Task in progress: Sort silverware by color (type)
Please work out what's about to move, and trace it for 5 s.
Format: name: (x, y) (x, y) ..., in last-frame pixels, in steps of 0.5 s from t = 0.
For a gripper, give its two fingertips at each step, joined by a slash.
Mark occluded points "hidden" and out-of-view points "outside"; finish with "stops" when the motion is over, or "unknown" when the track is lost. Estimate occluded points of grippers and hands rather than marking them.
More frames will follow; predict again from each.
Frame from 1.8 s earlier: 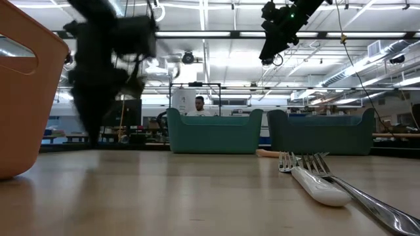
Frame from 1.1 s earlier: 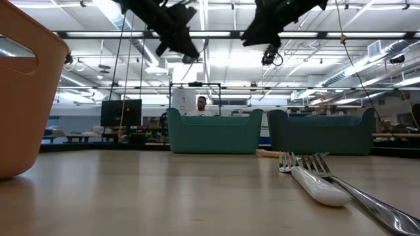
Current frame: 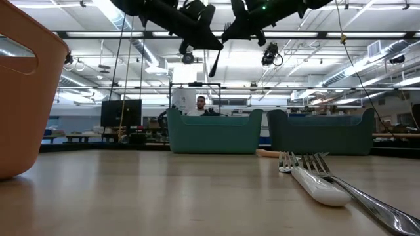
dark-handled fork: (219, 51) (268, 80) (318, 108) hidden hidden hidden hidden hidden hidden hidden hidden
robot's left gripper: (221, 46)/(222, 45) (216, 49)/(219, 46) (215, 49)/(218, 47) (214, 52)/(217, 49) (220, 51)/(224, 47) (232, 39)/(236, 33) (255, 48)/(261, 39) (276, 92)/(286, 79) (275, 104)/(286, 91) (262, 119)/(272, 109) (265, 137)/(274, 127)
robot's right gripper: (225, 38)/(225, 38) (258, 63)/(258, 63) (300, 97)/(301, 97) (305, 113)/(305, 112) (301, 82)/(304, 83) (295, 69)/(298, 71) (308, 74)/(310, 76) stops

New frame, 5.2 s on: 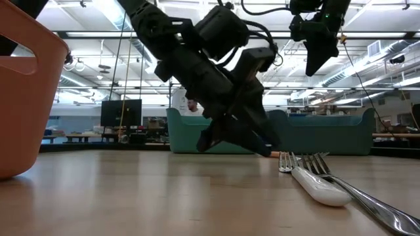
white-handled fork: (313, 182) (313, 182) (313, 182) (329, 187) (324, 179) (307, 125) (275, 91) (235, 97) hidden hidden hidden
all-metal silver fork: (363, 196) (363, 196) (363, 196) (370, 196) (371, 196) stops
robot's left gripper: (269, 144)/(278, 134) (274, 147)/(283, 137) (291, 157)/(299, 147) (295, 156)/(296, 155) (294, 141)/(295, 141) (290, 100)/(290, 100) (259, 74)/(259, 74) (217, 85)/(217, 85) (203, 100)/(203, 100) (207, 91)/(210, 87) (211, 29)/(211, 23)
robot's right gripper: (307, 74)/(309, 76) (307, 74)/(308, 76) (307, 78)/(309, 80) (311, 86)/(312, 87) (310, 86)/(312, 87) (311, 86)/(312, 87) (305, 85)/(306, 86) (296, 83)/(299, 84) (294, 82)/(297, 84) (291, 81)/(295, 83) (278, 77)/(281, 80)

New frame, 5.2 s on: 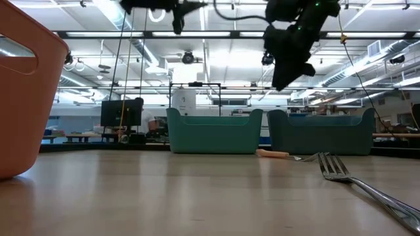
orange-handled fork: (291, 156) (291, 156) (287, 153) (284, 150) (267, 100) (245, 31) (240, 14) (237, 17) (236, 19) (233, 21) (215, 14)
robot's left gripper: (207, 5)/outside outside outside outside (193, 3)/outside outside (220, 2)/outside (222, 11)/(225, 3) (225, 0)/outside (224, 7)/(226, 2) (224, 4)/(226, 0)
robot's right gripper: (273, 85)/(277, 89) (283, 130)/(289, 131) (280, 154)/(287, 154) (281, 163)/(285, 163) (265, 114)/(267, 115) (245, 10)/(246, 11) (232, 5)/(233, 7) (236, 6)/(238, 8) (232, 15)/(233, 16) (228, 17)/(229, 19) (224, 10)/(229, 16)

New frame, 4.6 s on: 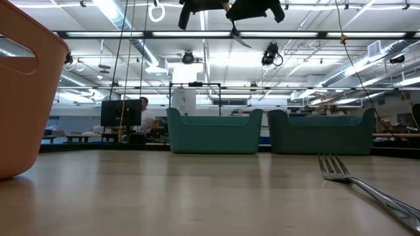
orange-handled fork: (233, 22) (209, 11) hidden hidden hidden hidden hidden hidden hidden hidden hidden
all-metal silver fork: (371, 193) (371, 193) (371, 193) (371, 193) (371, 193) (371, 193) (371, 193) (371, 193) (372, 193) (378, 191) (343, 175)
robot's left gripper: (224, 6)/(226, 1) (218, 6)/(219, 2) outside outside outside outside outside outside outside outside outside
robot's right gripper: (228, 16)/(230, 18) outside/(233, 5) outside/(255, 7) (251, 5)/(254, 12) outside/(257, 3) (317, 19)/(299, 32) (312, 98)/(303, 112) (325, 122)/(319, 137) (322, 145)/(315, 157) (328, 163)/(323, 170) (328, 141)/(328, 142)

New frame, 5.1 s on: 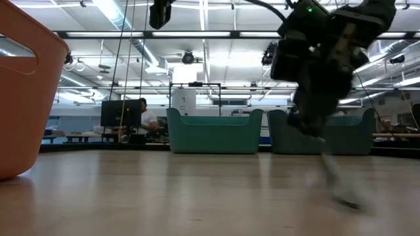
all-metal silver fork: (333, 172) (316, 132) (299, 92) hidden hidden hidden hidden hidden hidden hidden hidden
robot's left gripper: outside (212, 10)/outside (211, 27)/(215, 18) (184, 33)/(187, 27) (159, 22)/(161, 17) (129, 45)/(130, 39) (124, 79)/(125, 74) (124, 82)/(124, 79) stops
robot's right gripper: (306, 121)/(306, 121) (283, 66)/(283, 66) (314, 73)/(314, 73) (318, 99)/(321, 100) (294, 69)/(298, 73) (297, 14)/(300, 19) (296, 15)/(298, 20) (287, 13)/(289, 17) (296, 33)/(296, 36) (306, 64)/(308, 67) (309, 86)/(311, 88)

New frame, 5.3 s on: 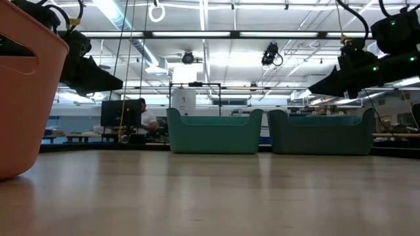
robot's left gripper: (123, 86)/(124, 83) (123, 86)/(124, 83) (120, 88)/(120, 84) (116, 63)/(114, 58) stops
robot's right gripper: (309, 88)/(311, 90) (309, 89)/(311, 92) (313, 61)/(313, 65) (328, 24)/(325, 30) (334, 17)/(329, 23) stops

